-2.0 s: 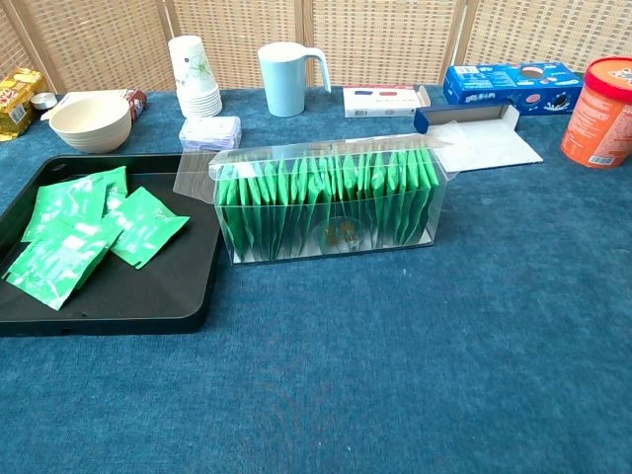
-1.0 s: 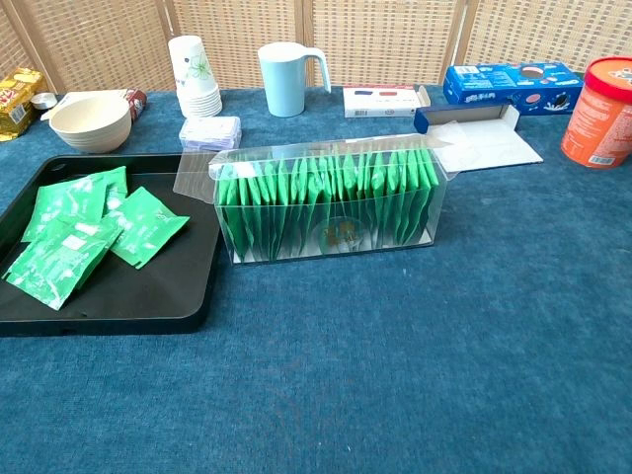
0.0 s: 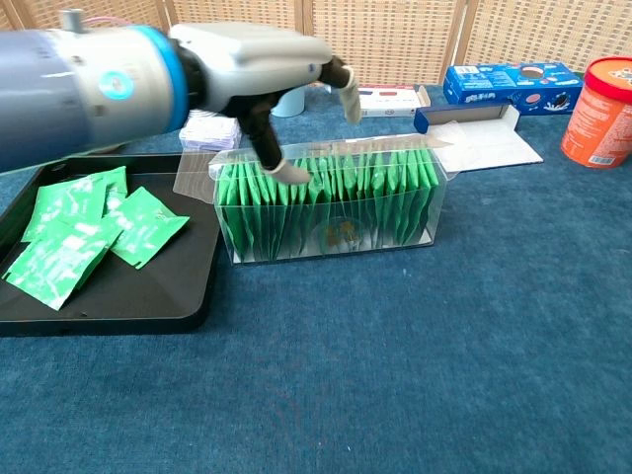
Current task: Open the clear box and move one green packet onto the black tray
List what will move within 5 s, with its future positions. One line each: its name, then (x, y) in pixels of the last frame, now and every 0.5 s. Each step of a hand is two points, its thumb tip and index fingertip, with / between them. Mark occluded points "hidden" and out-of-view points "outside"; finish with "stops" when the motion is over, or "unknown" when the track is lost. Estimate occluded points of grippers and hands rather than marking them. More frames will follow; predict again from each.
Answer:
clear plastic box with lid: (327, 199) (327, 199) (326, 190) (326, 177) (326, 171) (325, 171) (325, 175) stops
five-fingered robot hand: (308, 178)/(354, 120) (325, 185)/(366, 130) (321, 146)/(350, 97) (309, 102)/(326, 83) (304, 94)/(306, 83) (299, 99)/(293, 89) (296, 109)/(300, 79) (281, 87)/(298, 19) (273, 96)/(320, 59) (281, 169)/(329, 141) (295, 191)/(338, 166)

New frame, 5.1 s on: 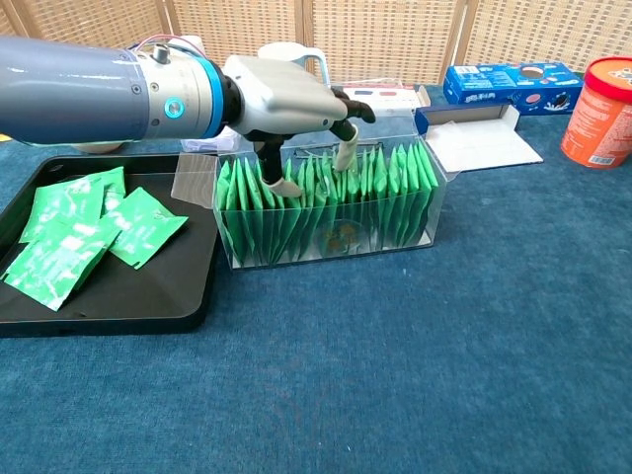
green packet: (315, 203) (305, 202) (308, 202) (312, 199) (314, 193) (324, 175) (312, 124) (276, 56) hidden (3, 69) (21, 159)
green packet: (324, 202) (314, 201) (315, 201) (319, 199) (321, 193) (327, 180) (318, 142) (238, 58) (111, 42) (6, 116) (10, 213)
five-fingered robot hand: (298, 193)/(340, 168) (284, 194)/(315, 176) (293, 191)/(310, 175) (295, 186)/(297, 173) (298, 181)/(294, 168) (302, 166)/(296, 153) (280, 122)/(276, 110) (232, 61)/(233, 39) outside outside outside

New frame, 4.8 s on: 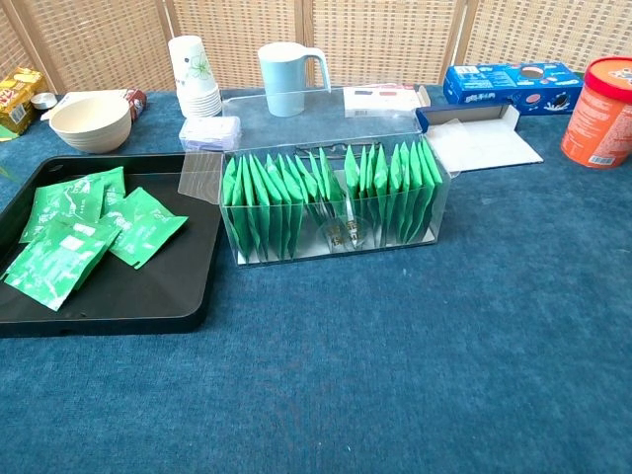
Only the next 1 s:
green packet: (3, 133) (48, 197) (60, 208)
green packet: (3, 172) (22, 276) (20, 280)

